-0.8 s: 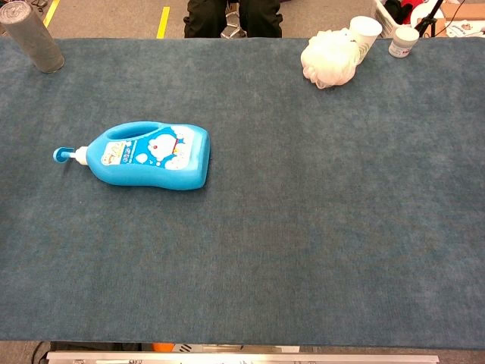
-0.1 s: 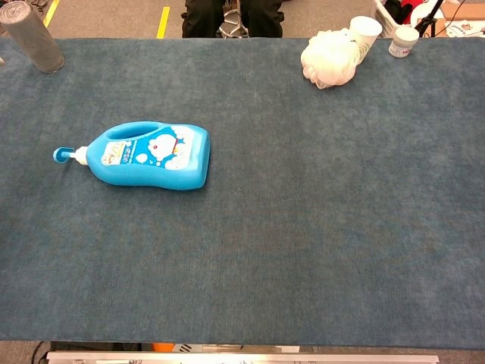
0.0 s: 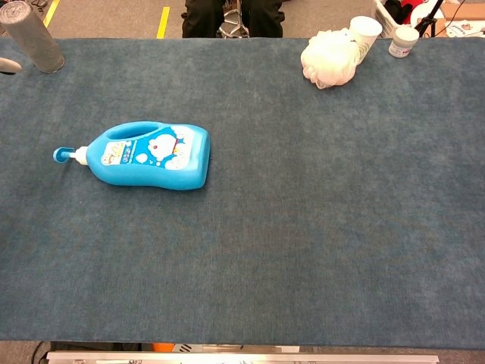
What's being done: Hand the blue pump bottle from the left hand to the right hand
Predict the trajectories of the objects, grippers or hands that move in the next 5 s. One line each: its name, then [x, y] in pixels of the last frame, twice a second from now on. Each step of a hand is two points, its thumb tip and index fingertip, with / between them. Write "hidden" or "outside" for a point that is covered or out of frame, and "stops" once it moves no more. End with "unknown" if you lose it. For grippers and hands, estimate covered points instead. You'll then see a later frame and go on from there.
blue pump bottle: [145, 155] [145, 155] [145, 155] [145, 155] [153, 153] [157, 147] [150, 127] [153, 121] [171, 126] [191, 128] [205, 125]
left hand: [0, 125]/[21, 69] [30, 147]/[52, 103] [60, 165]/[78, 133] [78, 170]/[92, 143] [90, 171]/[98, 144] [97, 165]/[100, 138] [83, 136]/[89, 110] [80, 125]/[87, 98] [93, 124]/[102, 94] [110, 122]/[120, 93] [123, 116]/[132, 88]
right hand: outside outside outside outside outside outside outside [405, 46]/[398, 0] [350, 44]/[335, 1] [277, 49]/[261, 15] [225, 70]/[212, 40]

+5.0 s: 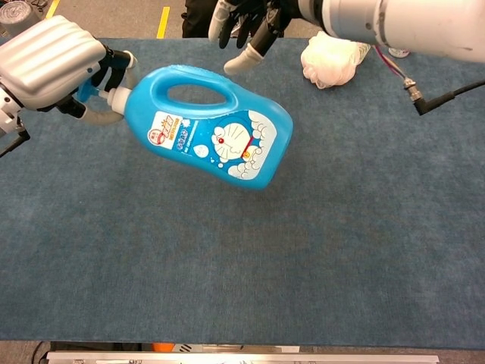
blue pump bottle: [205, 125] [195, 127] [196, 128] [195, 126] [192, 122] [191, 121] [191, 123] [190, 122] [194, 119] [206, 110] [210, 93]
left hand: [123, 116]/[132, 88] [127, 111]/[139, 88] [130, 111]/[142, 89] [130, 107]/[143, 85] [129, 102]/[142, 80] [129, 102]/[143, 79] [129, 104]/[143, 82] [125, 105]/[139, 83] [118, 103]/[134, 80] [106, 101]/[130, 62] [88, 103]/[121, 31]
right hand: [225, 70]/[212, 40] [206, 77]/[195, 49] [211, 89]/[199, 64] [203, 82]/[191, 55] [199, 79]/[187, 51] [203, 92]/[189, 65] [200, 104]/[187, 74] [196, 102]/[185, 78] [192, 91]/[187, 79] [194, 77]/[194, 73] [200, 62]/[196, 59]

